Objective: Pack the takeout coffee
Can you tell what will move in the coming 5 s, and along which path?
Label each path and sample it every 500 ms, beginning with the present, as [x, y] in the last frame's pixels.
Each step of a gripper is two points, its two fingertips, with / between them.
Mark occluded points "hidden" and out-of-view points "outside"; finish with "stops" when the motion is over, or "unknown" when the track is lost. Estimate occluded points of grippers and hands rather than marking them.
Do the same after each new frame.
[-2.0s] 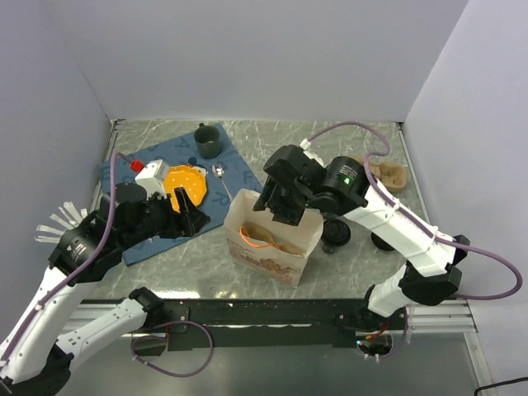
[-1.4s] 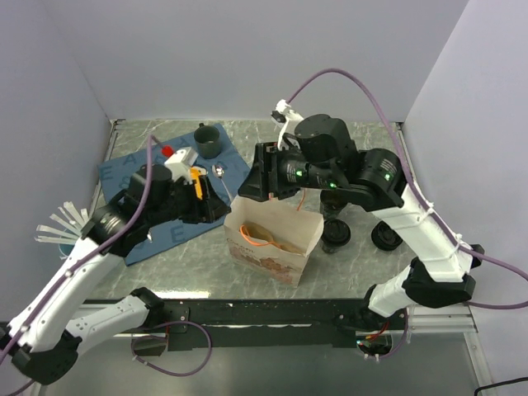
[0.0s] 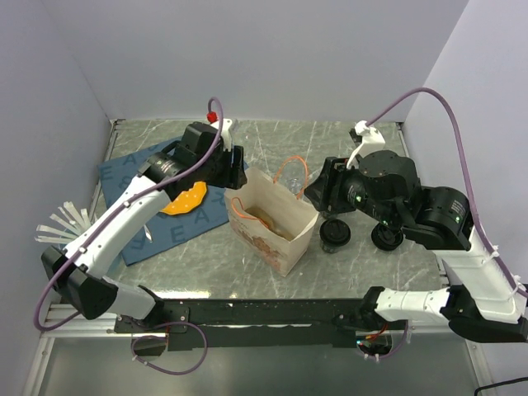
paper bag with orange handles: [271, 220] [268, 220] [265, 219] [262, 219] [261, 216] [259, 213] [257, 217] stops
brown cardboard cup carrier: [267, 229] [265, 230] [263, 232] [260, 232] [258, 226] [255, 218] stops
robot's left gripper: [228, 177]/[246, 180] [234, 173]/[247, 177] [234, 180]/[234, 180] [229, 186]/[229, 186] [228, 181]/[228, 181] [209, 203]/[224, 204] [204, 202]/[217, 203] [209, 209]/[213, 209] [208, 208]/[216, 208] [207, 204]/[216, 204] [209, 200]/[212, 200]
robot's right gripper: [306, 190]/[325, 188] [310, 194]/[329, 193] [309, 200]/[328, 202] [300, 204]/[315, 206] [306, 195]/[306, 195] [302, 201]/[302, 201] [299, 202]/[299, 202] [297, 206]/[297, 206] [297, 207]/[297, 207] stops

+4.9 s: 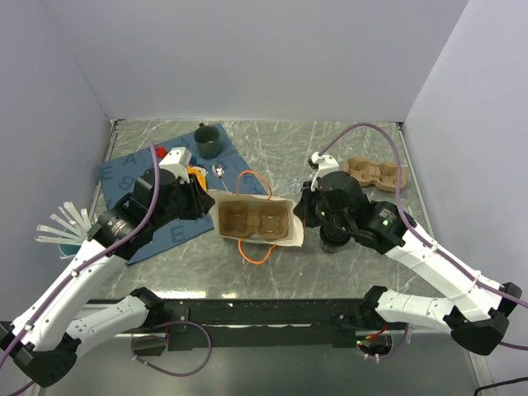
paper bag with orange handles: [256, 218] [256, 217] [257, 228] [258, 235] [259, 242] [258, 243] [258, 242] [256, 245] stops
brown cardboard cup carrier: [253, 220] [252, 220] [252, 226] [253, 231] [255, 235] stops
robot's left gripper: [208, 200]/[213, 200] [214, 202]/[214, 202] [216, 222]/[216, 222] [217, 227]/[217, 227] stops
robot's right gripper: [295, 210]/[295, 210] [294, 203]/[313, 202] [330, 199]/[355, 205] [323, 230]/[350, 235] [324, 228]/[350, 234] [324, 228]/[350, 233] [324, 230]/[351, 234] [325, 229]/[352, 232] [324, 229]/[350, 231] stops

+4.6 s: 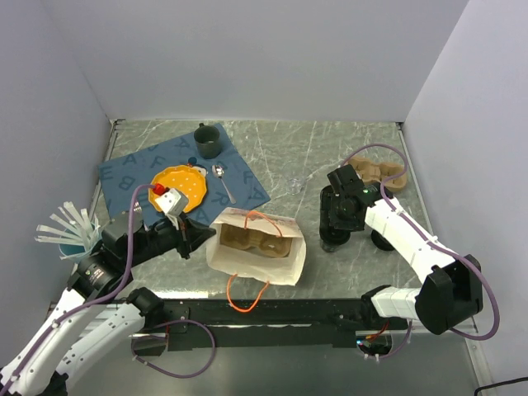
paper bag with orange handles: [257, 247] [257, 247] [258, 243] [260, 237] [261, 239] [261, 240] [261, 235] [263, 227] [264, 230] [264, 236] [268, 239]
black lidded coffee cup: [334, 234] [336, 232] [333, 213] [314, 192] [277, 211] [253, 226] [258, 232] hidden hidden hidden hidden
robot's left gripper: [215, 229]/[215, 229] [216, 228]/[216, 228] [217, 228]/[217, 228] [219, 225]/[219, 225] [219, 221]/[219, 221] [220, 220]/[220, 220] [220, 220]/[220, 220] [221, 227]/[221, 227] [223, 226]/[223, 226] [227, 222]/[227, 222] [231, 221]/[231, 221]
robot's right gripper: [325, 228]/[347, 230] [326, 228]/[348, 229] [327, 206]/[351, 207] [323, 188]/[343, 180] [287, 219]/[297, 200] [258, 233]/[273, 211] [257, 245]/[270, 220] [252, 243]/[263, 217] [248, 232]/[260, 203] [261, 252]/[269, 225] [274, 255]/[283, 231]

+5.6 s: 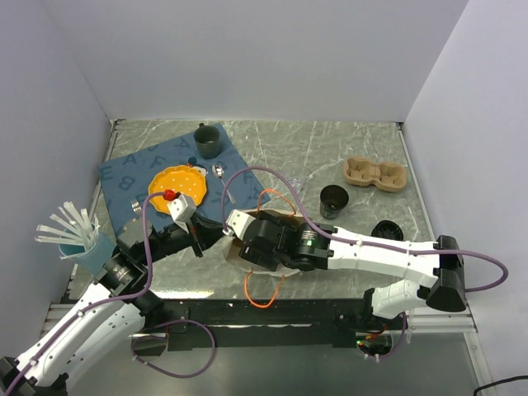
robot's right gripper: [265, 252]/[275, 230] [265, 252]/[277, 230] [269, 248]/[282, 227] [281, 240]/[294, 220] [276, 241]/[288, 220] [276, 241]/[289, 221] [282, 240]/[289, 217] [287, 245]/[286, 221] [286, 242]/[285, 218] [287, 241]/[286, 218] [290, 241]/[290, 219]

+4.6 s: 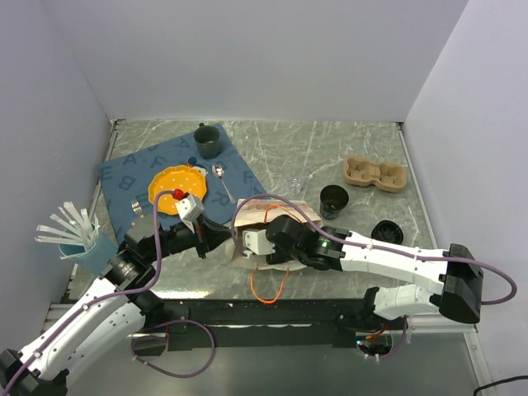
robot's left gripper: [235, 231]/[235, 231] [236, 231]/[236, 231] [236, 230]/[236, 230] [236, 229]/[236, 229] [235, 228]/[235, 228] [235, 228]/[235, 228] [235, 228]/[235, 228] [235, 225]/[235, 225] [235, 226]/[235, 226] [234, 223]/[234, 223] [236, 218]/[236, 218]
robot's right gripper: [288, 241]/[287, 218] [290, 239]/[291, 217] [286, 234]/[288, 212] [282, 231]/[284, 210] [281, 230]/[284, 209] [280, 229]/[282, 208] [280, 229]/[283, 205] [282, 234]/[285, 207] [283, 236]/[286, 209] [285, 243]/[286, 215] [280, 244]/[282, 216]

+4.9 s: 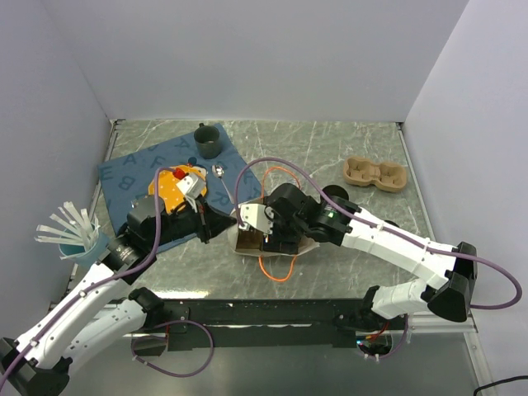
paper bag with orange handles: [274, 226] [273, 223] [268, 216] [266, 210] stops
robot's left gripper: [236, 219]/[236, 219] [235, 211]/[236, 213] [220, 196]/[235, 201] [198, 180]/[225, 185] [183, 176]/[212, 176] [148, 180]/[180, 169] [101, 212]/[122, 198] [92, 212]/[110, 199] [92, 218]/[107, 208] [94, 220]/[106, 211] [95, 220]/[98, 218]
robot's right gripper: [280, 243]/[281, 215] [277, 239]/[280, 212] [275, 228]/[281, 202] [267, 210]/[276, 184] [266, 193]/[278, 169] [271, 159]/[302, 138] [287, 208]/[312, 187] [294, 218]/[316, 195] [292, 218]/[315, 194] [297, 216]/[320, 193] [303, 217]/[326, 193]

